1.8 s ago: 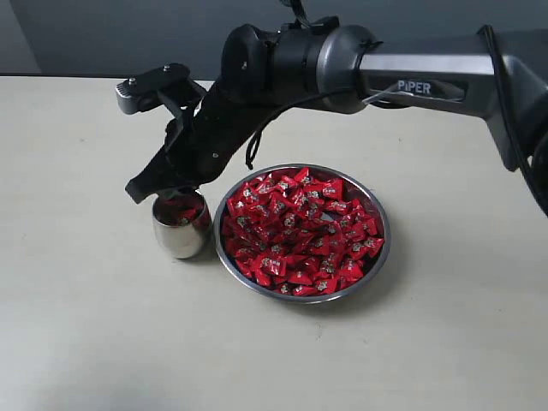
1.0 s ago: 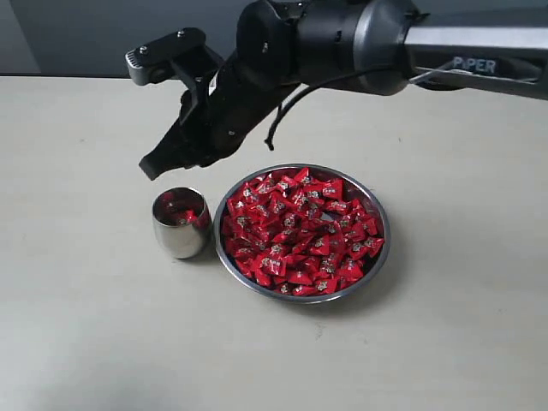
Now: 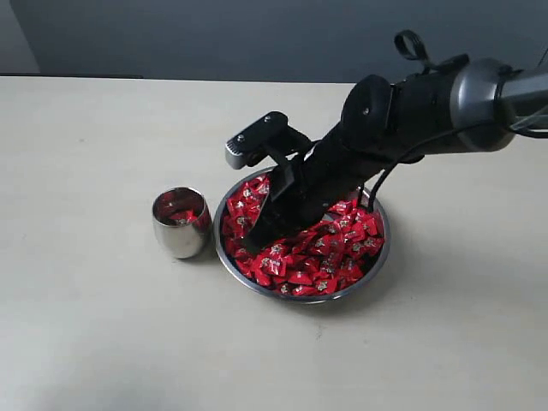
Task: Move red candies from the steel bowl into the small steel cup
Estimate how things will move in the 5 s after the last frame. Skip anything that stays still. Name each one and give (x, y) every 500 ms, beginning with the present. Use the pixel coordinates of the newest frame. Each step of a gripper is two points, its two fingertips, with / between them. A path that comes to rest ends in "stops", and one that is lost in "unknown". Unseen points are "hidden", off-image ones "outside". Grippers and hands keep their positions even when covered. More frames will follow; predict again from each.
red wrapped candy: (238, 205) (238, 205) (238, 205) (238, 205) (238, 204) (237, 200) (233, 181) (230, 163) (191, 182) (173, 194) hidden
robot's right gripper: (253, 234)/(253, 234) (235, 237)/(235, 237) (225, 243)/(244, 223) (228, 248)/(246, 228) (230, 250)/(249, 230) (239, 237)/(240, 236) (236, 229)/(237, 229) (229, 170)/(230, 169) (187, 176)/(188, 176) (170, 202)/(171, 202) (163, 211)/(178, 195)

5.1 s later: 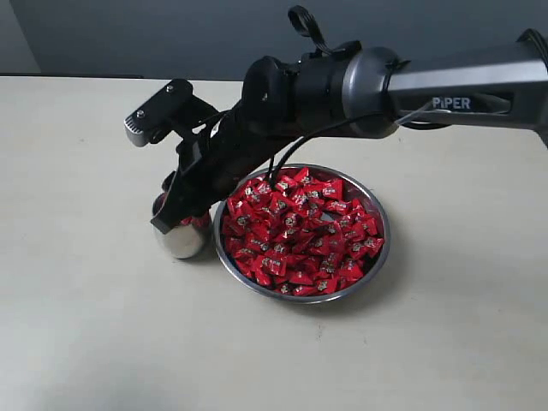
robot's right gripper: (159, 215)/(181, 192) (210, 159)/(210, 159) (267, 151)/(267, 151) (265, 163)/(265, 163) (268, 190)/(268, 190) (243, 196)/(249, 190) (233, 196)/(253, 178) (230, 205)/(250, 188) (243, 206)/(255, 195) (247, 179)/(247, 178) (218, 154)/(219, 153)

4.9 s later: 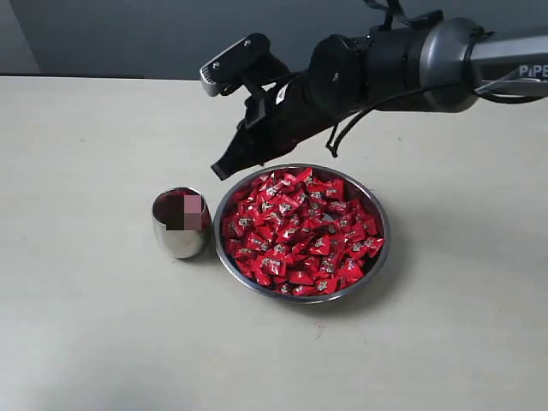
robot's right gripper: (232, 153)/(233, 153) (173, 153)/(174, 153) (163, 194)/(163, 193) (155, 193)/(155, 192) (150, 196)/(161, 182) (200, 185)/(200, 185) (299, 175)/(299, 175) (344, 204)/(344, 204) (348, 193)/(348, 193) (327, 210)/(327, 210) (332, 219)/(332, 219)

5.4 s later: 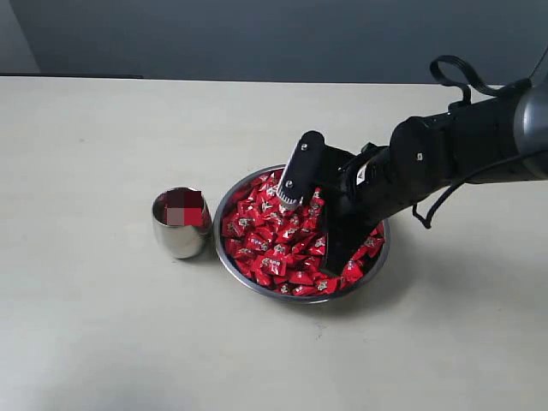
red wrapped candy: (313, 212) (313, 212) (313, 212) (313, 212) (315, 209) (317, 208) (307, 153) (268, 118) (217, 147) (164, 190) (170, 195)
robot's right gripper: (319, 229)/(319, 229) (310, 239)/(323, 208) (307, 237)/(320, 206) (305, 231)/(318, 201) (312, 236)/(324, 206) (319, 226)/(319, 226) (313, 157)/(313, 157) (280, 111)/(281, 110) (185, 174)/(185, 174) (166, 192)/(167, 192) (173, 197)/(174, 197)

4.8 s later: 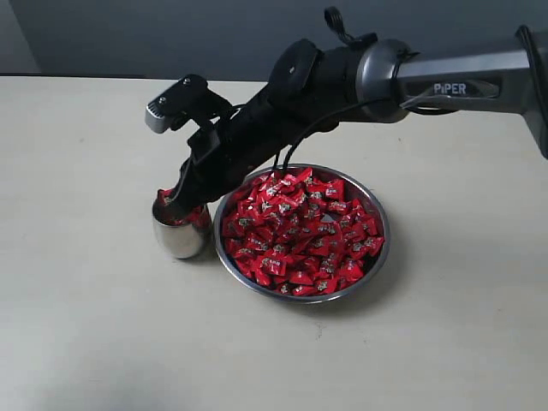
red wrapped candy: (168, 197) (175, 197) (180, 200) stops
robot's right gripper: (171, 200)/(171, 199) (176, 199)/(179, 196) (167, 196)/(182, 181) (211, 154)/(213, 152) (316, 200)/(318, 198) (345, 234)/(347, 232) (340, 230)/(342, 228) (306, 234)/(329, 213) (315, 233)/(328, 213) (316, 232)/(325, 210) (299, 232)/(301, 206)

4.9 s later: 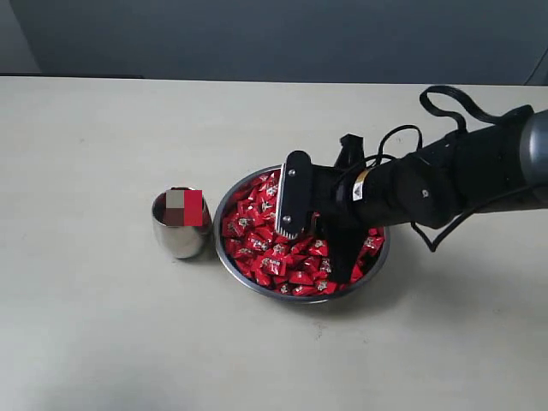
red wrapped candy: (290, 234) hidden hidden hidden hidden hidden hidden hidden hidden (169, 197) (172, 198)
robot's right gripper: (308, 233)/(311, 208) (292, 246)/(293, 220) (288, 251)/(289, 226) (286, 248)/(287, 223) (284, 245)/(285, 220) (285, 254)/(286, 229) (285, 233)/(285, 231) (272, 160)/(273, 159) (171, 164)/(172, 163) (169, 202)/(170, 201) (172, 214)/(173, 213)

